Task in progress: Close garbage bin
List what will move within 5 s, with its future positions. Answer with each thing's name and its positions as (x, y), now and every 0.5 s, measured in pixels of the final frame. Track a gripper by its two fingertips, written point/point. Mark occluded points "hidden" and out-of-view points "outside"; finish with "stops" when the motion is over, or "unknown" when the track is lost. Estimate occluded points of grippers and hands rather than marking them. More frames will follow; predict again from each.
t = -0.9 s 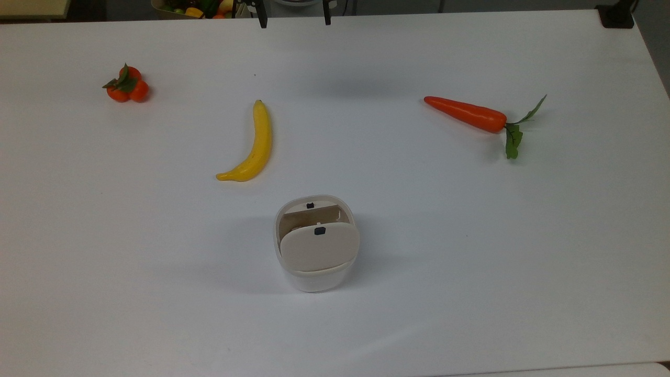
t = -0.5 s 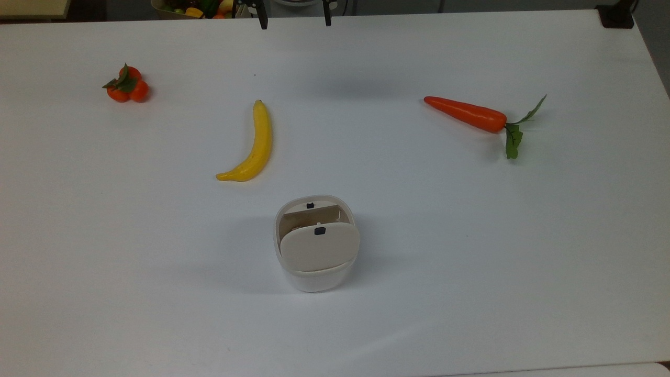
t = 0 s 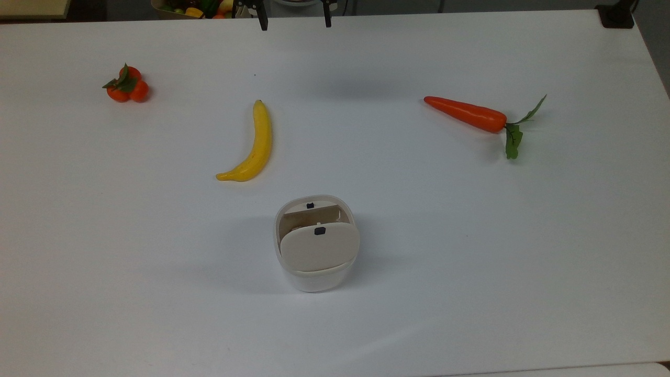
gripper: (269, 29)/(326, 25) (268, 20)/(325, 17) (278, 21)/(335, 16) (293, 38)/(321, 35) (304, 60)/(304, 60) (307, 93)/(307, 92) (299, 158)/(300, 158) (298, 211)/(299, 211) (303, 237)/(304, 237) (308, 240)/(309, 240) (319, 235)/(320, 235)

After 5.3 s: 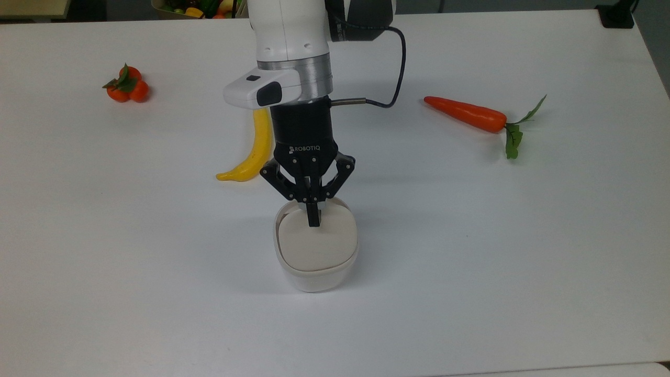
gripper: (316, 226)/(317, 226) (312, 216)/(312, 216) (312, 211)/(312, 211) (312, 211)/(312, 211) (311, 211)/(311, 211) (300, 182)/(300, 182) (263, 84)/(290, 85) (256, 17)/(314, 20) outside (276, 17)/(335, 13) (270, 19)/(328, 13)

